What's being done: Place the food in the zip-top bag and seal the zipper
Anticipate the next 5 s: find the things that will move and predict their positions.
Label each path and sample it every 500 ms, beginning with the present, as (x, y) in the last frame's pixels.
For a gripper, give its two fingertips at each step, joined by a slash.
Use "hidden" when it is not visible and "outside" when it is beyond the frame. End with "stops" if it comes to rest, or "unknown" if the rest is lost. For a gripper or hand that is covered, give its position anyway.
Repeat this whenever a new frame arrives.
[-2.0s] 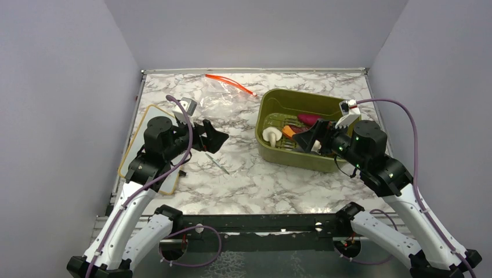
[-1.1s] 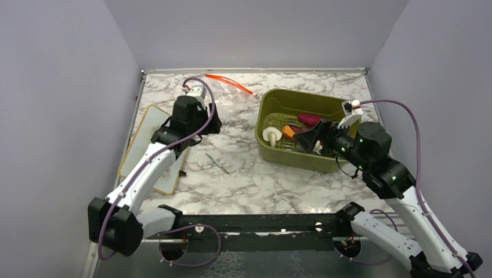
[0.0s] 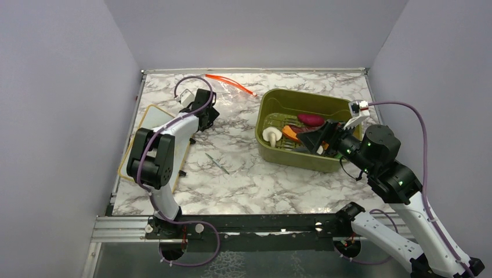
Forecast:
clear zip-top bag with orange zipper: (225, 97) (227, 93) (227, 92) (225, 93) (215, 98) (211, 109) (209, 123) (228, 135) (241, 144) (240, 148) (239, 151)
robot's left gripper: (205, 123)/(213, 115) (210, 121)/(218, 112) (213, 115)/(221, 106) (216, 113)/(216, 113) (209, 109)/(209, 109) (201, 110)/(201, 110) (207, 126)/(208, 126) (219, 144)/(219, 144) (226, 153)/(227, 153) stops
robot's right gripper: (298, 133)/(315, 131) (297, 133)/(313, 132) (294, 133)/(310, 133) (297, 138)/(312, 137) (287, 145)/(301, 142) (283, 147)/(295, 143) (280, 146)/(290, 142) (276, 146)/(284, 142) (266, 142)/(271, 140) (262, 141)/(267, 138) (260, 143)/(264, 141)

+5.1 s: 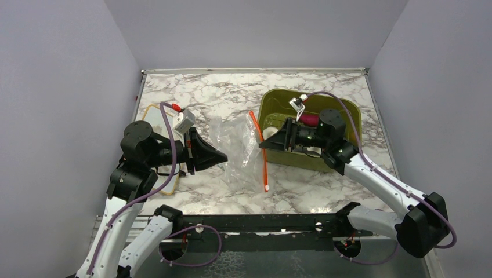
clear zip-top bag with orange zipper: (239, 151) (241, 153) (239, 153) (239, 154) (247, 154) (256, 152) (263, 151) (263, 154) (260, 155) (257, 157) (253, 162)
robot's left gripper: (228, 156)/(228, 157) (229, 156)/(229, 156) (229, 156)/(229, 156) (229, 156)/(229, 156) (222, 143)/(230, 154) (218, 139)/(230, 150) (218, 141)/(230, 146) (241, 143)/(250, 145) (260, 137)/(270, 140) (262, 136)/(270, 137) (265, 141)/(265, 141)
robot's right gripper: (260, 144)/(263, 143) (260, 147)/(260, 145) (260, 147)/(261, 146) (258, 149)/(258, 148) (266, 151)/(266, 151) (278, 151)/(278, 151) (282, 153)/(282, 152) (278, 154)/(279, 154) (270, 153)/(270, 152) stops

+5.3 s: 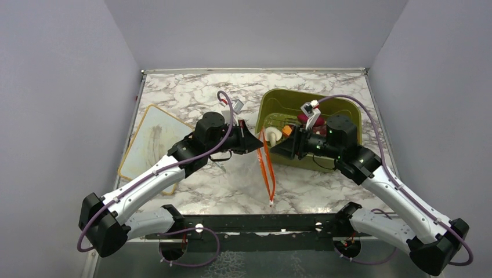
clear zip-top bag with orange zipper: (251, 165) (251, 165) (249, 165) (255, 166) (264, 165) (261, 157) (244, 146) (239, 143) (238, 142) (239, 147) (238, 152)
robot's left gripper: (263, 143)/(263, 143) (262, 142)/(262, 142) (261, 144)/(261, 144) (262, 149)/(262, 149) (254, 162)/(254, 162) (232, 148)/(245, 156) (239, 146)/(254, 153) (232, 137)/(246, 141) (234, 139)/(243, 141) (224, 139)/(225, 139) (221, 146)/(221, 146)
robot's right gripper: (271, 149)/(276, 147) (266, 150)/(272, 148) (268, 151)/(269, 150) (273, 151)/(274, 151) (285, 148)/(286, 148) (270, 146)/(271, 146) (259, 132)/(260, 132) (253, 131)/(254, 131) (252, 130)/(253, 130) (261, 136)/(262, 136) (261, 152)/(262, 151)

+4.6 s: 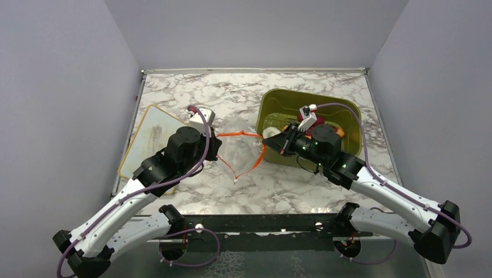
clear zip-top bag with orange zipper: (240, 148) (236, 152) (230, 148) (229, 137) (224, 124) stops
robot's left gripper: (220, 141)/(220, 141) (222, 148)/(222, 148) (220, 147)/(221, 147) (221, 135)/(221, 135) (214, 119)/(214, 119) (223, 124)/(223, 124) stops
robot's right gripper: (264, 139)/(265, 140) (260, 153)/(264, 151) (267, 130)/(286, 125) (285, 118)/(304, 115) (302, 121)/(317, 120) (311, 116)/(331, 120) (312, 118)/(322, 132) (312, 118)/(319, 133) (314, 117)/(318, 133) (312, 115)/(316, 130) (312, 117)/(314, 127)

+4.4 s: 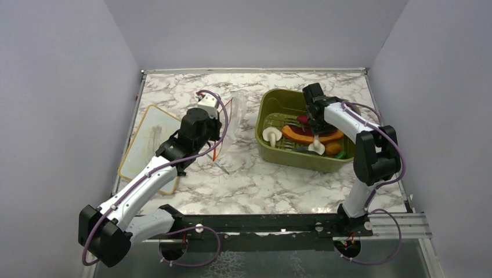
clear zip-top bag with orange zipper: (228, 124) (228, 124) (228, 124) (228, 124) (232, 128) (234, 131) (236, 136) (238, 141) stops
purple-red sweet potato: (311, 120) (313, 121) (315, 123) (319, 120) (325, 104) (300, 98) (263, 110) (242, 113) (248, 120) (250, 123) (240, 133)
robot's left gripper: (220, 123)/(221, 123) (220, 123)/(221, 123) (220, 123)/(220, 123) (221, 123)/(221, 123) (225, 126)/(225, 126) (228, 128)/(229, 128) (232, 133)/(232, 133) (237, 136)/(237, 136) (238, 135)/(238, 135) (238, 133)/(238, 133) (239, 129)/(239, 129)
robot's right gripper: (313, 114)/(316, 129) (312, 117)/(315, 127) (313, 118)/(315, 126) (324, 118)/(328, 126) (330, 105)/(336, 112) (305, 94)/(313, 96) (265, 114)/(271, 110) (244, 117)/(251, 111) (248, 124)/(255, 117) (251, 127)/(258, 121) (244, 130)/(254, 126)

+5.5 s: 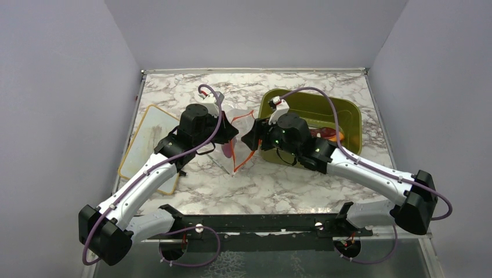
clear zip-top bag with orange zipper: (237, 139) (235, 138) (233, 137) (233, 138) (232, 138) (236, 140) (240, 142) (238, 135) (237, 129) (233, 129) (231, 129)
purple-red sweet potato: (227, 145) (227, 147) (228, 150) (229, 150) (229, 150) (234, 151) (238, 152) (228, 144) (218, 137) stops
robot's left gripper: (238, 130)/(238, 130) (238, 132)/(238, 132) (238, 132)/(238, 132) (235, 133)/(235, 133) (235, 133)/(236, 133) (232, 135)/(234, 136) (230, 141)/(239, 143) (230, 140)/(230, 140) (224, 128)/(225, 128) (225, 132)/(225, 132) (225, 133)/(225, 133)
robot's right gripper: (243, 137)/(256, 134) (250, 134)/(259, 132) (242, 138)/(250, 137) (238, 137)/(247, 138) (239, 136)/(247, 137) (249, 136)/(250, 136) (248, 136)/(248, 136) (252, 137)/(253, 137) (258, 137)/(260, 137) (241, 137)/(255, 137) (241, 132)/(260, 130)

